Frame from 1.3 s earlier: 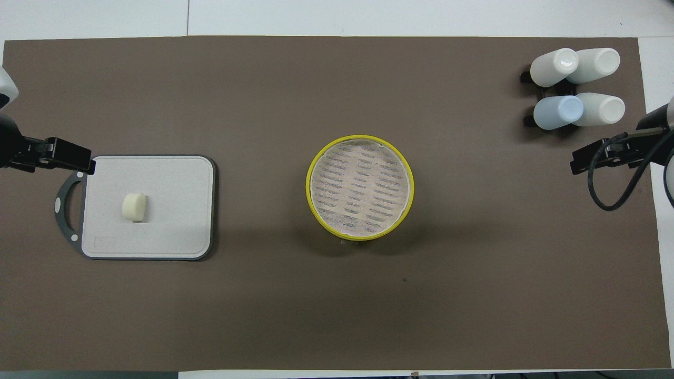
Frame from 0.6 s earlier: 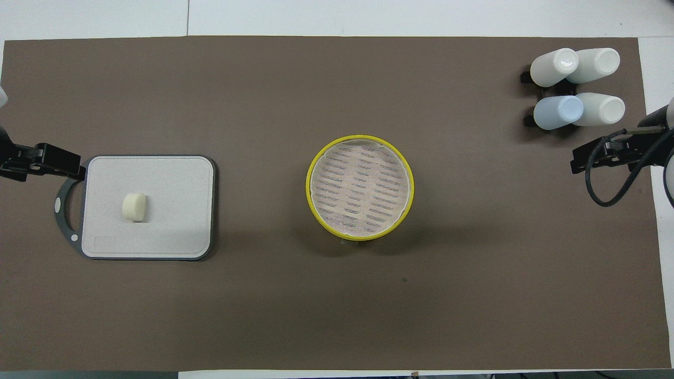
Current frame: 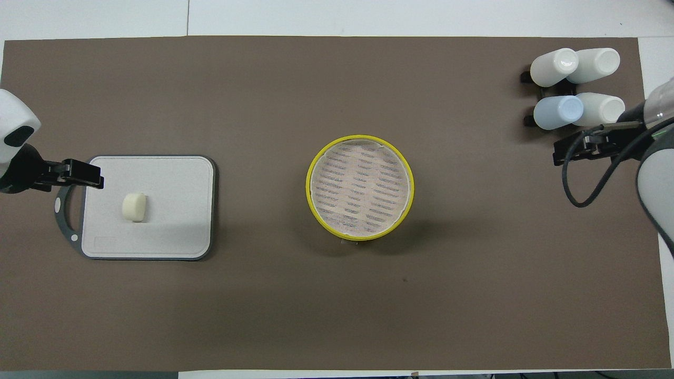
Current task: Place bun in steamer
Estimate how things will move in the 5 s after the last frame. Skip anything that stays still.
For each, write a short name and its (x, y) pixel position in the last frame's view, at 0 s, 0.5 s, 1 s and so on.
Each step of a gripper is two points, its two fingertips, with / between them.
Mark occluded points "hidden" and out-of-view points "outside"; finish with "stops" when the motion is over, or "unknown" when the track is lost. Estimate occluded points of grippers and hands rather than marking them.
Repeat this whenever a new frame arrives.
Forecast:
small white bun: (134, 206) (134, 206) (134, 206) (134, 206) (130, 203) (127, 199) (129, 193) (135, 186) (160, 177) (211, 170) (296, 175)
translucent yellow-rimmed steamer lid: (360, 187) (360, 187) (360, 187) (360, 187) (360, 187) (360, 187) (361, 187) (372, 190) hidden (527, 104) (531, 105)
robot's left gripper: (98, 182)/(49, 185) (133, 194)/(92, 197) (150, 200)/(112, 203) (153, 204)/(119, 207) (143, 207)/(125, 209) (137, 202)/(124, 204) (136, 190)/(122, 192) (146, 182)/(131, 185) (160, 174)/(145, 178) (214, 165)/(198, 170) (307, 169)/(292, 177)
robot's right gripper: (607, 157)/(553, 159) (495, 156)/(446, 155) (402, 167)/(357, 165) (350, 178)/(308, 175) (331, 182)/(291, 178) (327, 185)/(294, 182) (324, 190)/(304, 188) (317, 191)/(312, 191) (347, 159)/(342, 159) (446, 110)/(442, 110) (486, 105)/(482, 105)

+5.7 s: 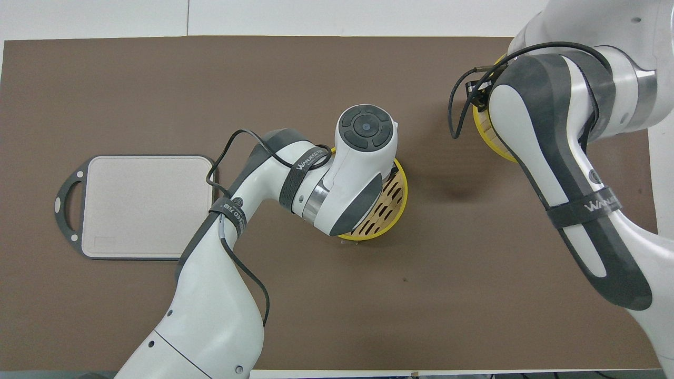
translucent yellow-rimmed steamer lid: (534, 105) (536, 107) (536, 107) (530, 108) hidden (384, 170) (362, 177) (359, 180) (359, 180) stops
robot's left gripper: (369, 186)/(356, 192) (360, 189)/(347, 196) (371, 181)/(338, 198) (308, 147)/(271, 172) (162, 134)/(115, 159) (113, 167)/(60, 180) (90, 191)/(35, 201) (101, 185)/(48, 192) (104, 182)/(50, 188) (102, 167)/(48, 173) (99, 167)/(45, 171)
robot's right gripper: (485, 107)/(480, 107) (487, 107)/(482, 108) (487, 108)/(482, 109) (471, 111)/(467, 112) (412, 129)/(408, 130) (327, 166)/(323, 166) (308, 172)/(304, 172) (309, 173)/(305, 173) stops

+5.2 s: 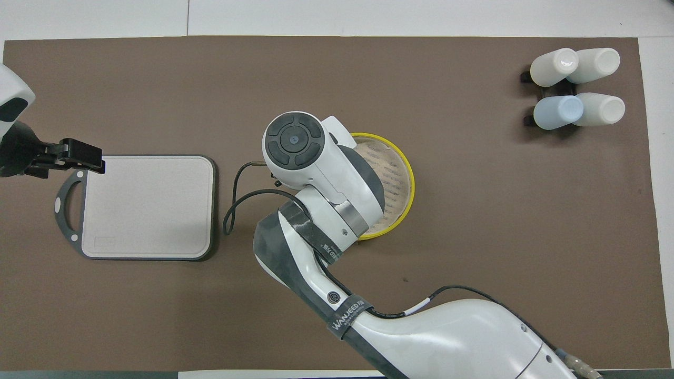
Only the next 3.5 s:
robot's right gripper: (311, 179)/(307, 179) (311, 182)/(306, 181) (329, 175)/(291, 170) (453, 113)/(405, 117) (559, 118)/(508, 125) (616, 139)/(564, 141) (619, 141)/(566, 143) (625, 146)/(572, 149)

